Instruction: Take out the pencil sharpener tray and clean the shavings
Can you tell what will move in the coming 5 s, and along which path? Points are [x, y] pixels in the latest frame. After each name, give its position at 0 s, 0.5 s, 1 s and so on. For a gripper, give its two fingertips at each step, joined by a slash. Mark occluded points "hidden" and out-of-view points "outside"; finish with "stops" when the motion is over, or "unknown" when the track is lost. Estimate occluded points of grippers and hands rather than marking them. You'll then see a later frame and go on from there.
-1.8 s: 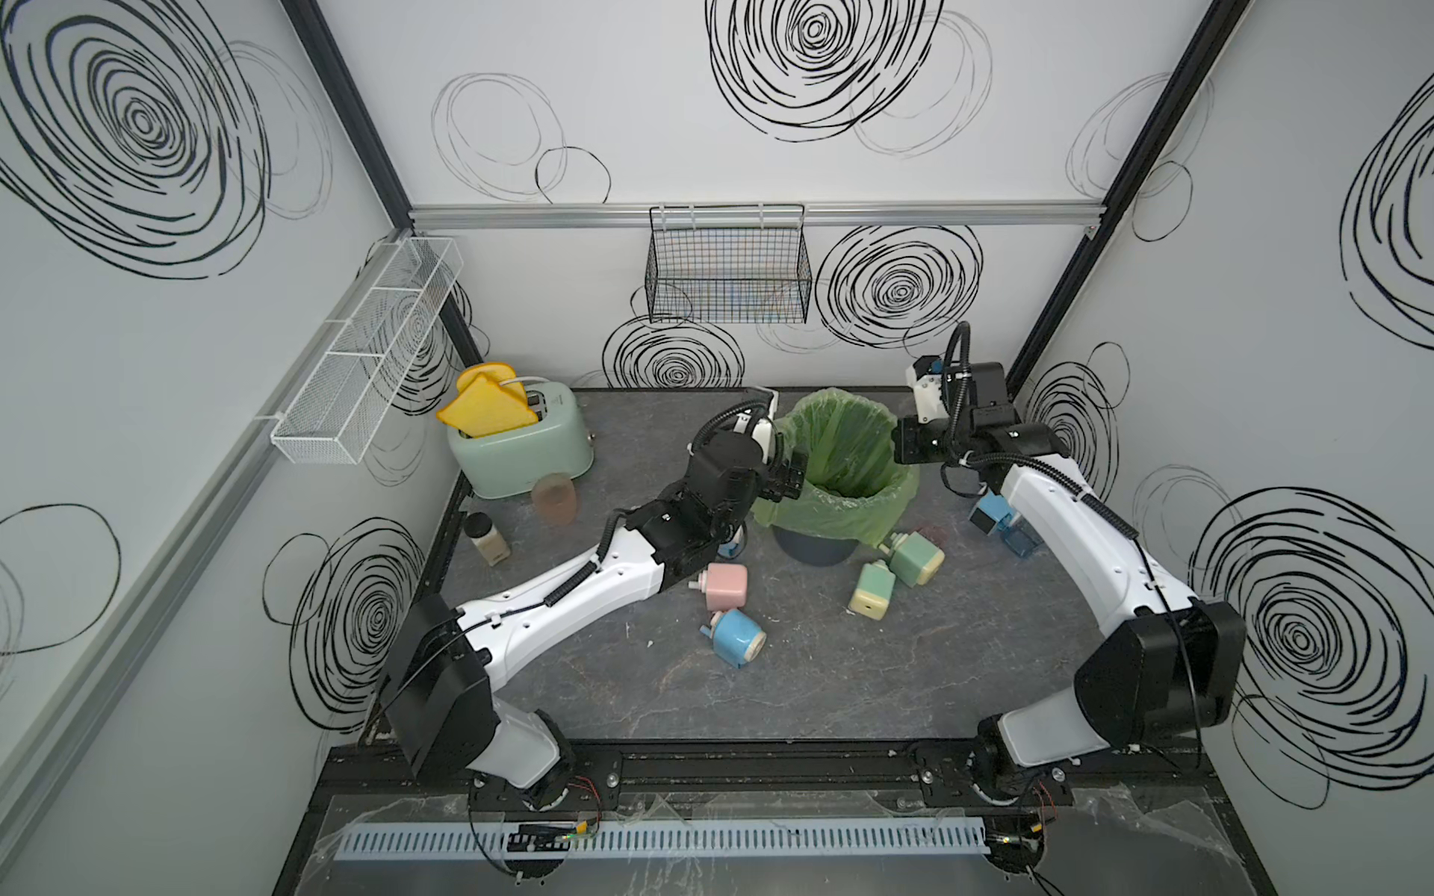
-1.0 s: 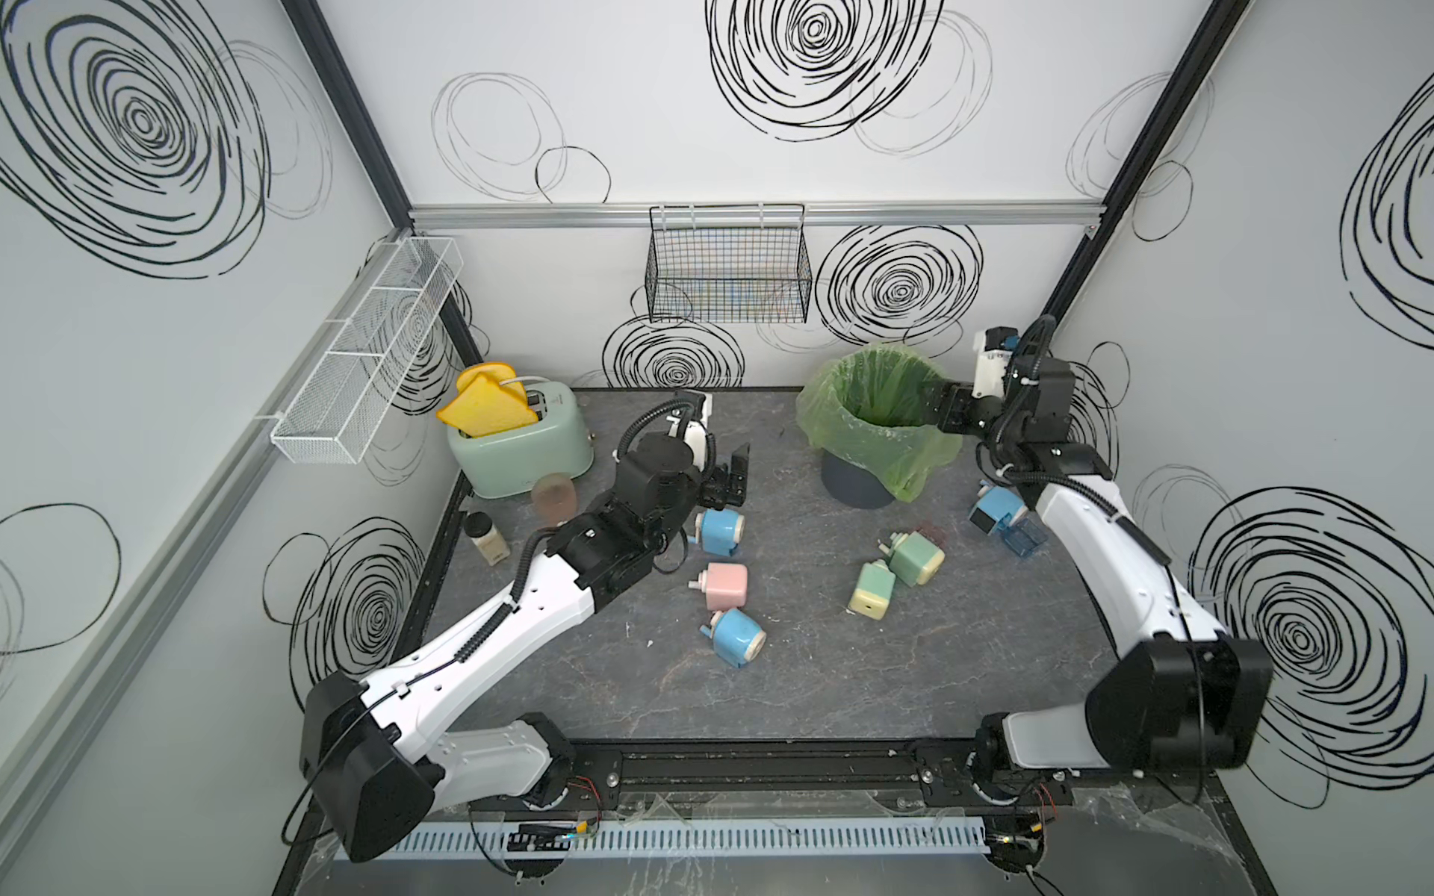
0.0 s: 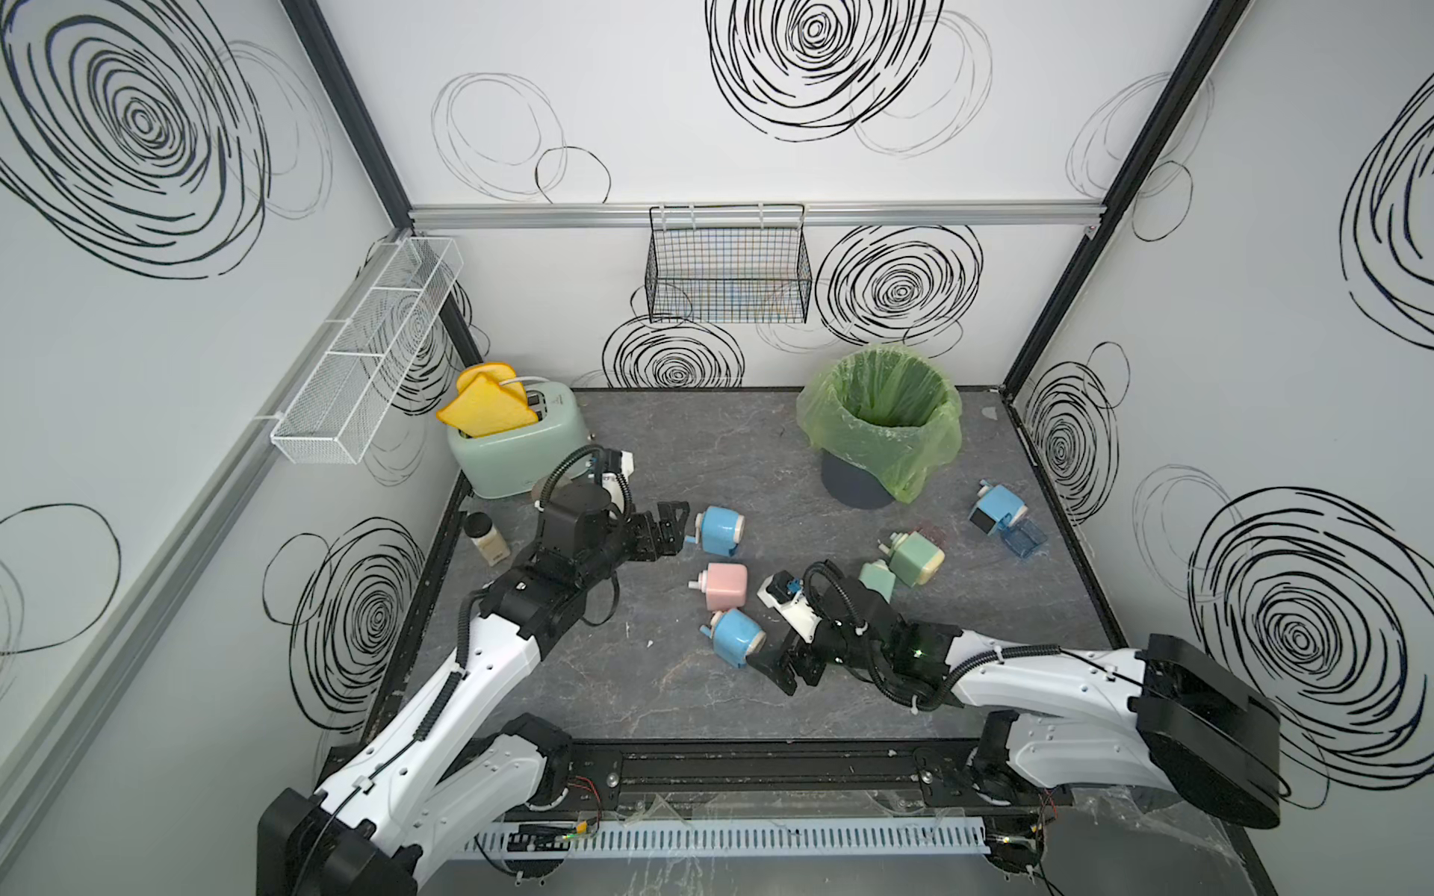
blue pencil sharpener: [735, 636] [735, 637] [734, 643] [752, 612] [771, 585] [774, 586] [771, 577] [760, 557] [760, 555] [749, 546] [723, 519]
translucent blue shavings tray: hidden hidden hidden hidden hidden hidden hidden hidden hidden [786, 564] [808, 526]
robot's left gripper: [635, 509]/[687, 507] [630, 508]/[682, 506] [661, 510]/[707, 520] [713, 532]/[738, 570] [744, 567]/[756, 618] [758, 581]/[765, 631] [759, 581]/[765, 615] [749, 559]/[752, 593] [749, 557]/[752, 590] [740, 550]/[746, 582] [710, 524]/[721, 552]
robot's right gripper: [748, 662]/[776, 612] [731, 661]/[755, 620] [735, 657]/[748, 627] [763, 622]/[765, 589] [784, 597]/[779, 566] [790, 593]/[780, 565] [795, 599]/[778, 555] [790, 601]/[771, 546] [773, 585]/[761, 547] [791, 578]/[780, 547] [817, 547]/[812, 522]

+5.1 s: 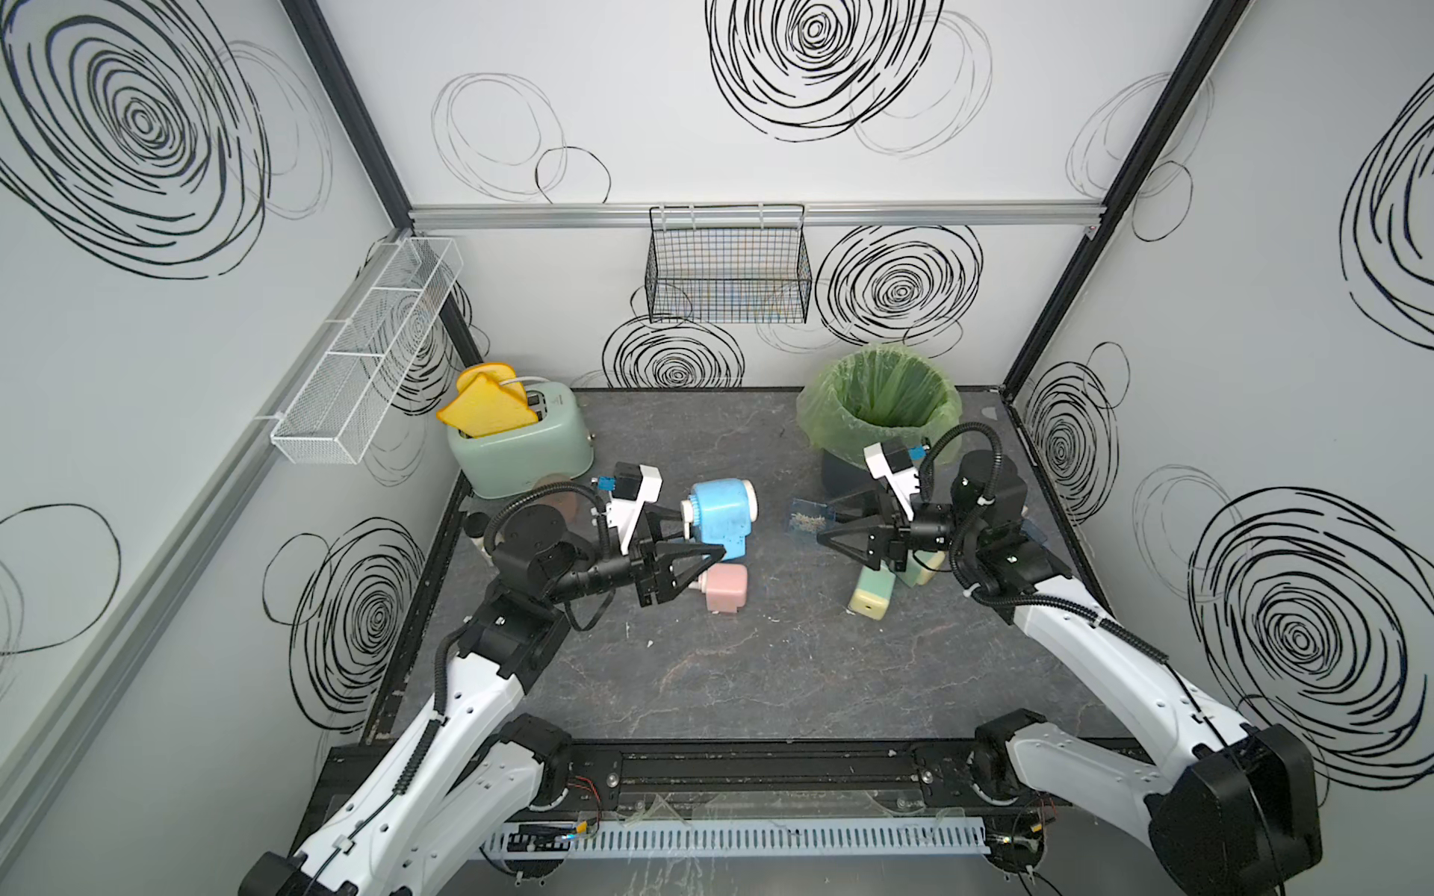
translucent blue shavings tray: [811, 520] [858, 390] [878, 390] hidden hidden hidden hidden hidden hidden hidden hidden
robot's right gripper: [817, 537]/[816, 513] [857, 393]/[887, 376] [897, 376]/[928, 355] [914, 396]/[933, 367] [910, 390]/[922, 357] [920, 394]/[928, 362] [908, 397]/[915, 365] [907, 401]/[916, 368] [910, 414]/[919, 380] [916, 409]/[927, 375] [917, 404]/[929, 370]

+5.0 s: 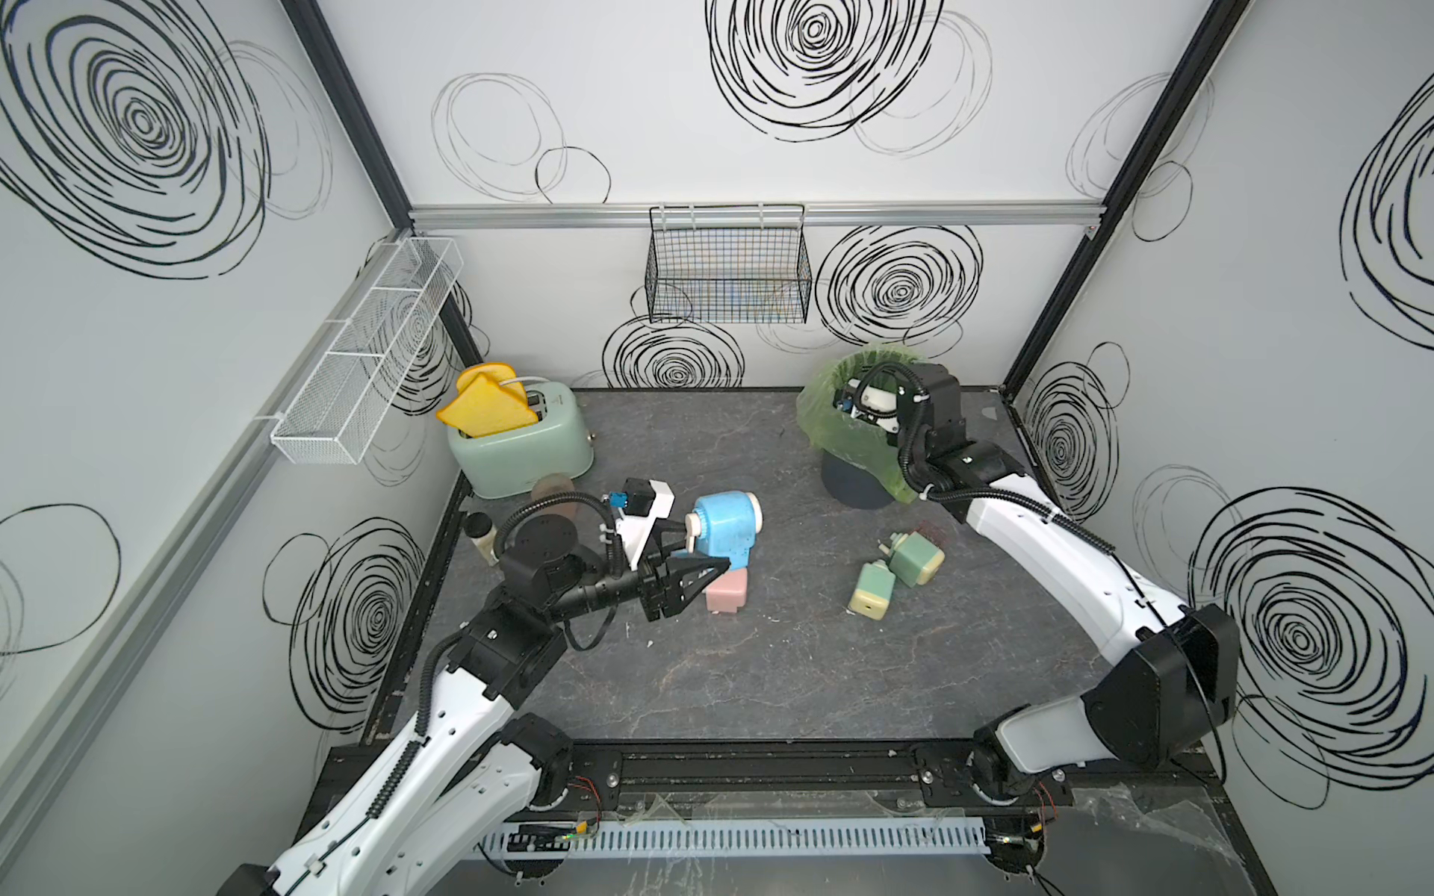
blue pencil sharpener: [726, 526] [728, 529] [730, 531] [730, 531] [730, 531] [730, 531] [730, 531] [745, 527] [760, 539] [780, 573] [781, 573]
translucent blue shavings tray: hidden hidden hidden hidden hidden hidden hidden [881, 464] [825, 564] [816, 560] hidden
robot's left gripper: [709, 534]/[727, 563] [711, 535]/[728, 565] [713, 537]/[730, 567] [714, 536]/[730, 567] [713, 535]/[730, 566] [713, 535]/[730, 566] [714, 535]/[730, 565] [731, 534]/[743, 563] [754, 543]/[754, 578] [771, 572]/[768, 607] [772, 572]/[770, 607]
robot's right gripper: [917, 404]/[929, 370] [918, 407]/[930, 371] [914, 404]/[925, 369] [917, 400]/[930, 366] [917, 396]/[930, 361] [912, 395]/[926, 362] [914, 380]/[954, 341] [871, 431]/[895, 409] [830, 590]/[819, 534] [820, 582]/[800, 534] [792, 584]/[775, 548]

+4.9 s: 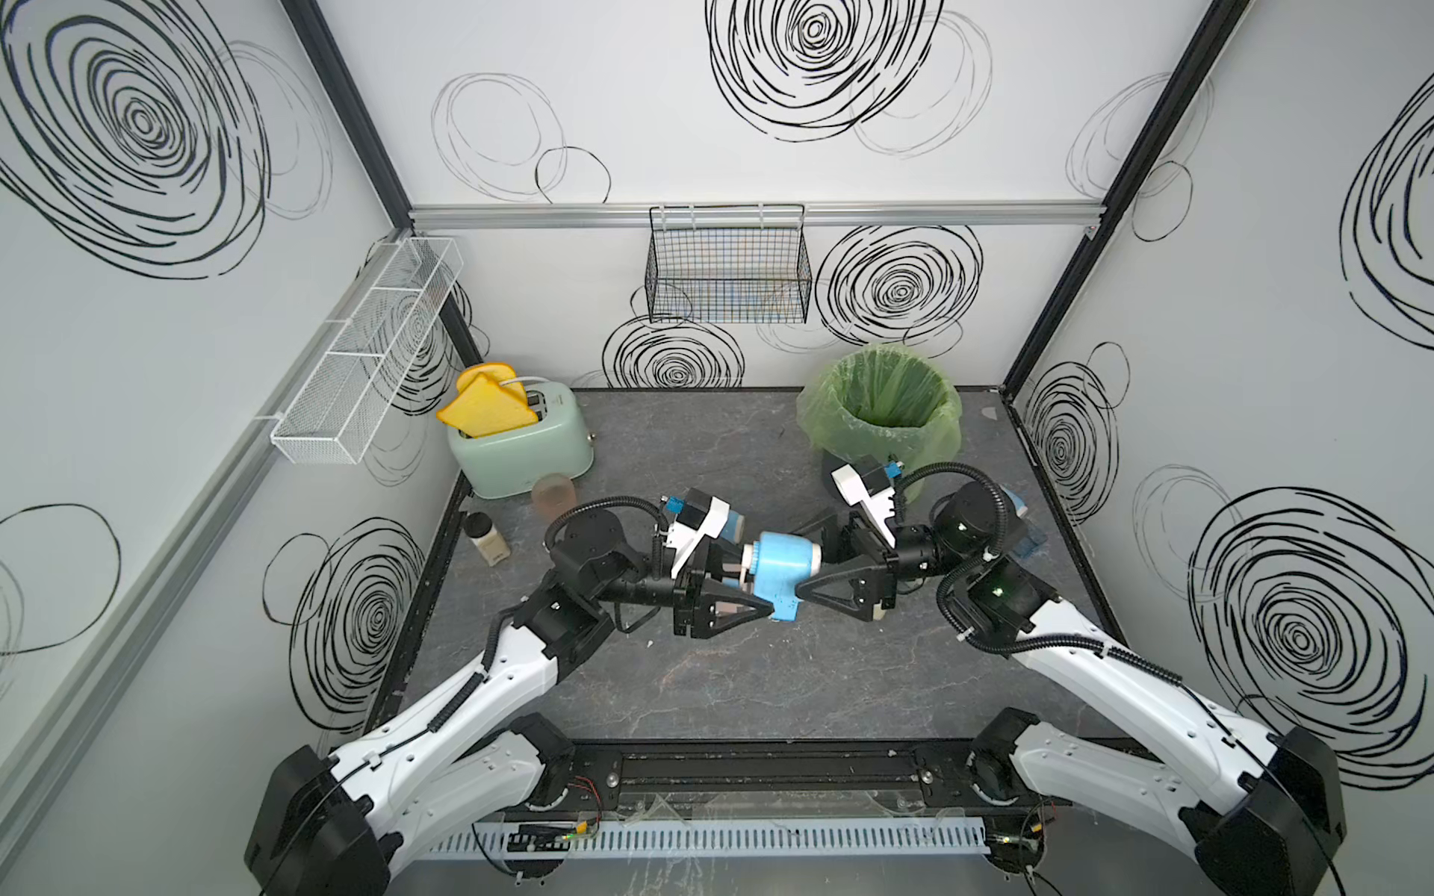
blue pencil sharpener: [782, 573] [775, 571] [795, 557] [808, 545] [810, 536] stops
robot's left gripper: [771, 573]/[770, 607] [767, 560]/[770, 605] [679, 496]/[705, 519] [683, 505]/[709, 527] [687, 507]/[713, 530] [686, 507]/[713, 530] [682, 505]/[709, 525] [680, 505]/[707, 525] [681, 507]/[708, 527] [683, 508]/[709, 528] [715, 517]/[731, 549]
robot's right gripper: [797, 588]/[777, 547] [782, 571]/[775, 544] [785, 560]/[802, 541] [796, 537]/[825, 526] [794, 522]/[825, 516] [782, 518]/[832, 504] [750, 599]/[778, 555] [725, 615]/[748, 564] [722, 624]/[737, 573] [726, 612]/[735, 583] [736, 588]/[744, 558]

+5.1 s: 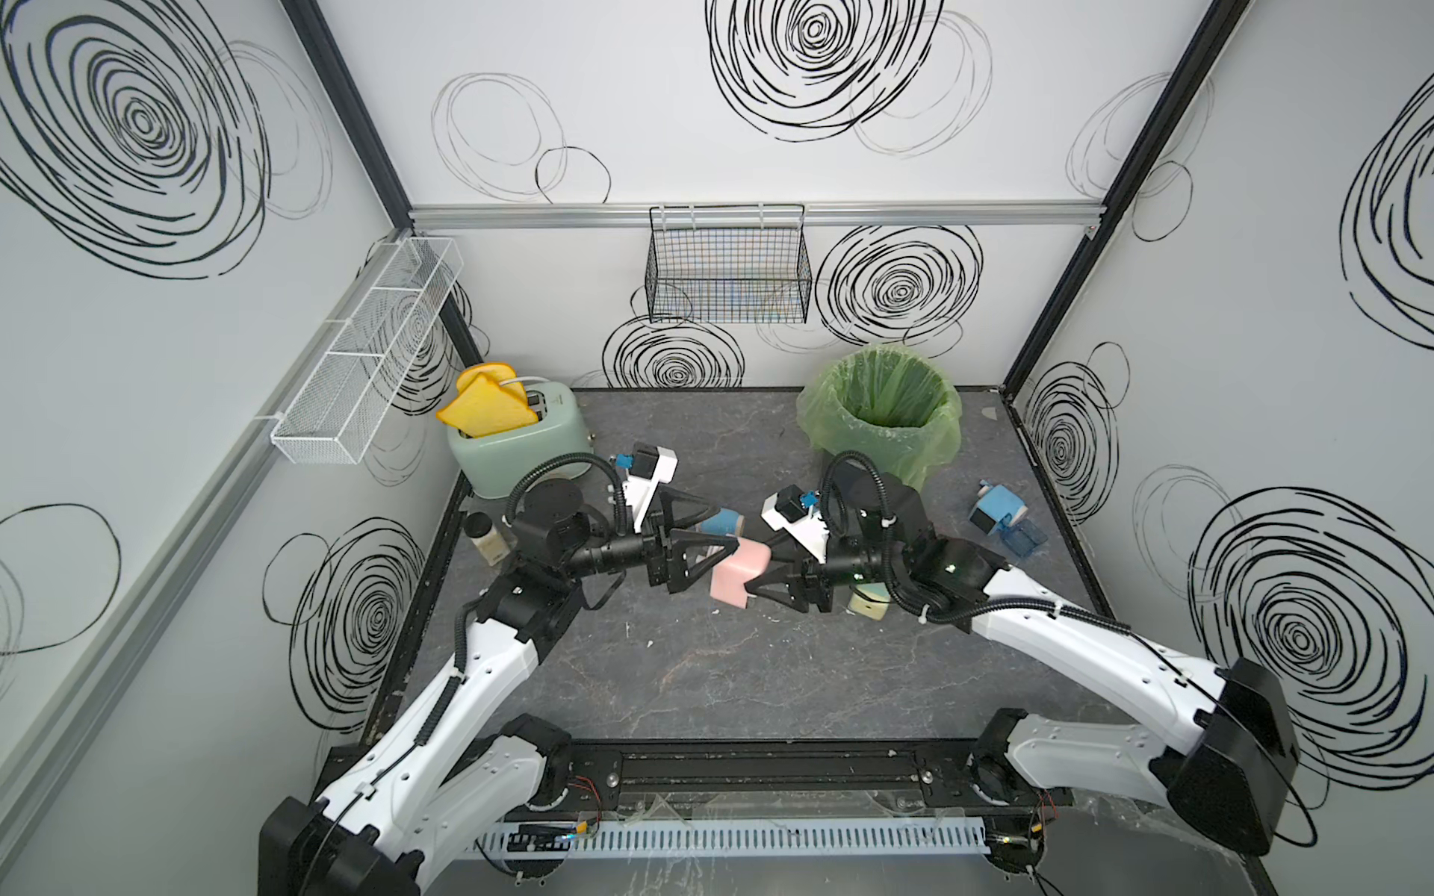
pink pencil sharpener: [737, 571] [751, 553] [757, 549] [761, 541] [759, 532] [756, 526] [753, 513] [747, 498] [742, 483] stops
robot's left gripper: [719, 508]/[736, 545] [738, 527]/[748, 575] [745, 549]/[746, 580] [741, 540]/[742, 569] [740, 534]/[740, 562] [739, 526]/[740, 554] [738, 521]/[740, 548] [729, 496]/[737, 519] [722, 485]/[733, 504] [727, 492]/[738, 512] [727, 494]/[738, 516]
robot's right gripper: [746, 587]/[754, 557] [763, 573]/[768, 541] [773, 565]/[775, 528] [774, 589]/[778, 533] [773, 571]/[774, 515] [762, 564]/[763, 519] [773, 557]/[773, 527] [816, 528]/[819, 506] [856, 473]/[862, 462] [908, 411]/[909, 420] [916, 383]/[906, 402]

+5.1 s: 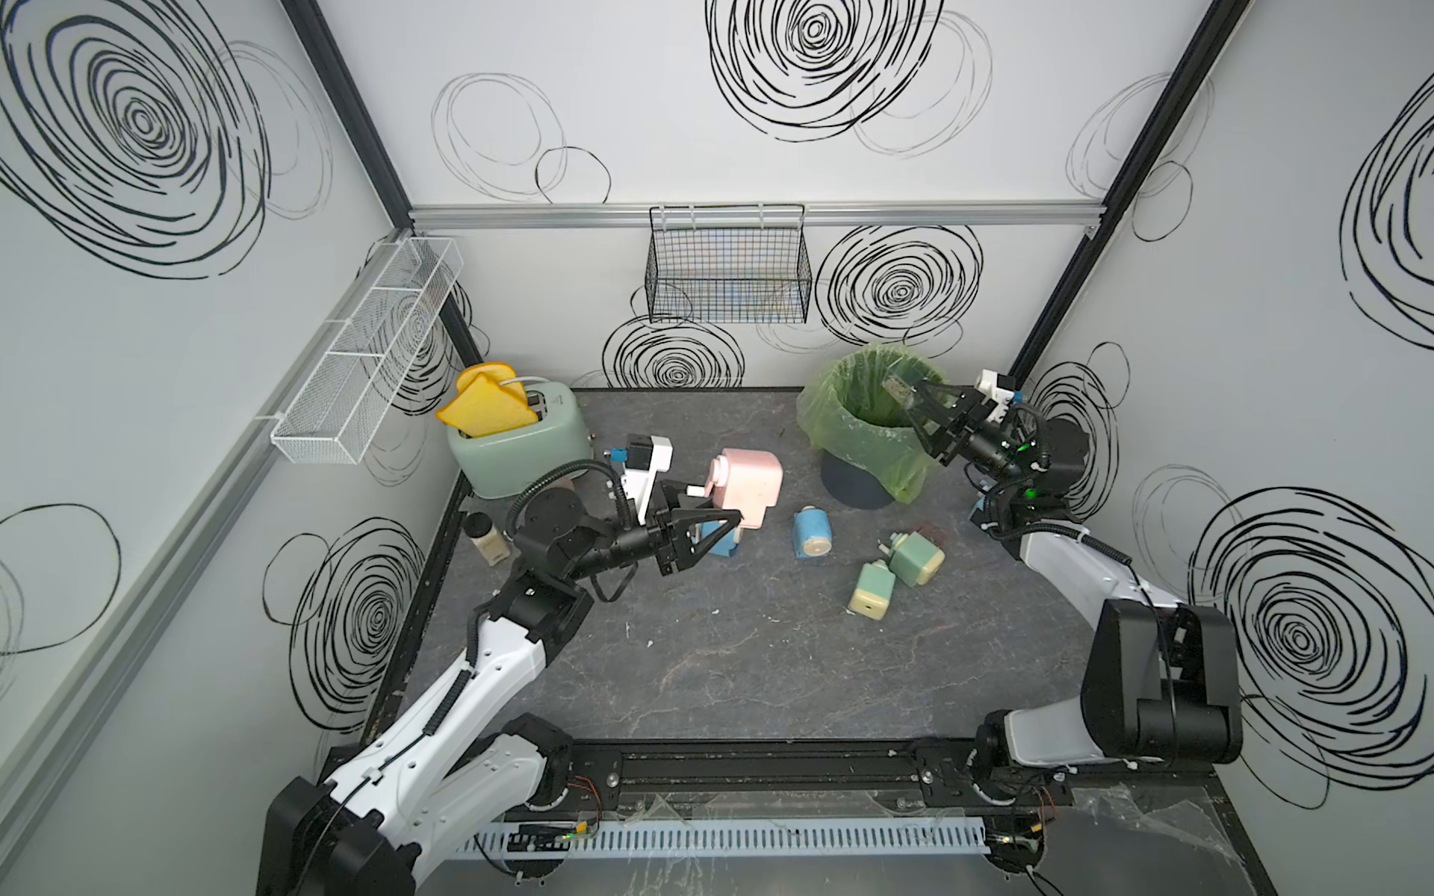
clear shavings tray: [903, 385] [899, 379] [900, 375] [899, 374] [899, 374] [909, 369] [903, 362] [894, 358] [864, 423] [827, 532] [793, 623]
robot's left gripper: [727, 494]/[739, 516] [727, 494]/[738, 516] [727, 494]/[738, 515] [727, 493]/[738, 515] [727, 493]/[738, 515] [726, 493]/[737, 514] [725, 492]/[736, 513] [727, 488]/[737, 508] [739, 465]/[740, 491] [737, 479]/[738, 507] [732, 482]/[735, 506]
robot's right gripper: [916, 382]/[906, 403] [915, 373]/[898, 398] [917, 367]/[898, 390] [916, 367]/[896, 389] [916, 367]/[895, 390] [931, 357]/[910, 381] [918, 357]/[904, 382] [906, 345]/[906, 365] [868, 436]/[884, 426] [823, 565]/[837, 541] [798, 646]/[818, 623]

